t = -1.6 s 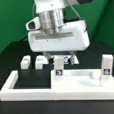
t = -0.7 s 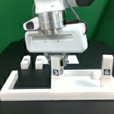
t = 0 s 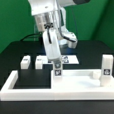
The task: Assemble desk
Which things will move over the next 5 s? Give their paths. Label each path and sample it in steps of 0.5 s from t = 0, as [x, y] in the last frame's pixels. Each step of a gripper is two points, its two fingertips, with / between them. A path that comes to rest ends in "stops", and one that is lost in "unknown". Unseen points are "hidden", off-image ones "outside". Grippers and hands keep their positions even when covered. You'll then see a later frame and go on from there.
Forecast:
gripper: [58, 64]/[58, 67] [56, 63]/[64, 68] [53, 64]/[68, 66] [49, 66]/[66, 65] [53, 65]/[61, 66] [57, 63]/[59, 66] [59, 64]/[57, 67] [61, 61]/[56, 69] [69, 49]/[66, 56] [75, 50]/[76, 57] [77, 51]/[78, 58]

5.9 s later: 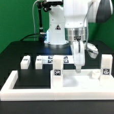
white desk leg: [58, 70] [58, 70] [58, 70] [58, 70] [58, 70] [64, 69] [70, 69] [81, 67] [89, 63] [89, 60] [88, 58]
white desk leg: [106, 69] [106, 69] [106, 69] [106, 69] [106, 69] [101, 64] [95, 59] [88, 55] [81, 52] [71, 52] [60, 52]
white desk top: [81, 81] [81, 81] [81, 81] [81, 81] [81, 81] [77, 79] [72, 77] [71, 75] [73, 74] [70, 73] [68, 73]
gripper: [77, 66]/[79, 72] [75, 71]/[77, 77] [75, 73]/[76, 75] [76, 74]/[76, 74] [76, 74]/[76, 74] [63, 73]/[63, 73] [59, 72]/[60, 73] [55, 73]/[56, 73] [53, 73]/[55, 73] [57, 76]/[58, 76] [58, 77]/[59, 77]

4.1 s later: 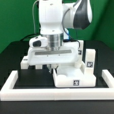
white desk leg: [90, 62] [89, 60] [88, 57] [88, 55] [92, 56] [97, 57] [97, 58] [98, 58] [98, 59] [99, 61] [99, 61]
white desk leg: [79, 52] [69, 52] [58, 52] [50, 53] [54, 55] [57, 58] [57, 58] [57, 59] [58, 60] [58, 61] [58, 61]
white desk top: [73, 73] [70, 73] [67, 73] [66, 74] [73, 76] [80, 78] [80, 78] [81, 79] [82, 81] [82, 82] [82, 82]
gripper: [53, 74]/[54, 73] [59, 77]/[60, 77] [60, 78]/[61, 77] [62, 80]/[62, 80] [70, 81]/[70, 80] [82, 86]/[81, 86] [80, 86]/[80, 86] [83, 88]/[83, 87] [83, 89]/[83, 88] [83, 89]/[81, 83] [83, 90]/[81, 83]

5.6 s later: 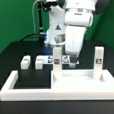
gripper: [73, 68]/[75, 64] [64, 68]/[72, 65] [30, 57]/[47, 55] [24, 57]/[44, 57] [5, 57]/[22, 56] [9, 58]/[25, 58] [18, 58]/[32, 57] [22, 59]/[35, 58] [23, 60]/[36, 59] [30, 61]/[43, 61] [31, 62]/[44, 62]

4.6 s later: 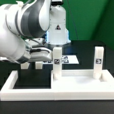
white desk leg: [39, 62] [39, 62] [39, 62] [42, 62] [43, 60] [46, 50] [56, 30] [63, 37] [70, 35] [89, 41] [99, 46]
gripper: [31, 62]/[44, 61] [32, 62]/[45, 61] [35, 64]/[47, 64] [38, 64]/[44, 64] [38, 64]/[44, 64] [35, 54]/[41, 53] [51, 31]/[57, 31] [59, 31]/[66, 31] [66, 26]/[74, 25] [82, 27]/[92, 26] [95, 33]/[105, 32]

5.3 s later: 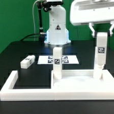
white desk leg: [102, 50] [104, 52] [107, 53] [107, 56] [103, 56] [104, 60] [107, 64] [108, 67] [108, 68] [106, 68] [106, 68]
gripper: [99, 37]/[108, 36] [101, 39]/[111, 38] [105, 39]/outside [105, 41]/outside [100, 42]/[110, 42] [102, 48]/[111, 48] [104, 52]/[113, 51] [106, 53]/outside [105, 55]/outside [102, 54]/[112, 54] [103, 56]/[112, 56]

